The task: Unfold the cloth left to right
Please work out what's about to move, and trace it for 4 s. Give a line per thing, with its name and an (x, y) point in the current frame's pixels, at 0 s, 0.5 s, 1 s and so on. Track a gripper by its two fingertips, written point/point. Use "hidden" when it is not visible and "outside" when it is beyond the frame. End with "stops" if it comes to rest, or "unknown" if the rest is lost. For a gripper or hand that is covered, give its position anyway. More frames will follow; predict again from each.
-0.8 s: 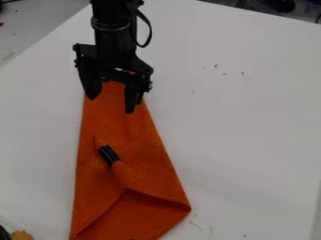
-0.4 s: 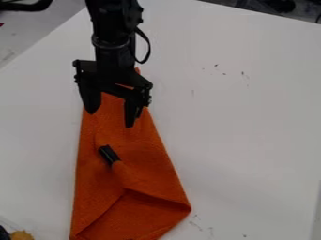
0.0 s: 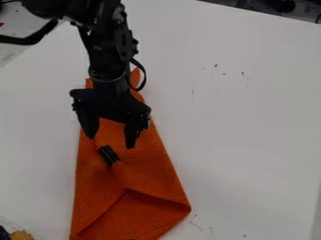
orange cloth: (123, 165) (123, 165) (123, 166) (122, 166) (123, 164) (125, 158) (130, 155) (140, 154) (155, 153)
black robot gripper: (91, 138)/(130, 147) (89, 161)/(128, 164) (95, 166)/(120, 169) (101, 166)/(112, 168) (114, 152)/(122, 154) (143, 129)/(151, 131) (170, 119)/(178, 121) (185, 123)/(193, 125) (210, 124)/(224, 128)

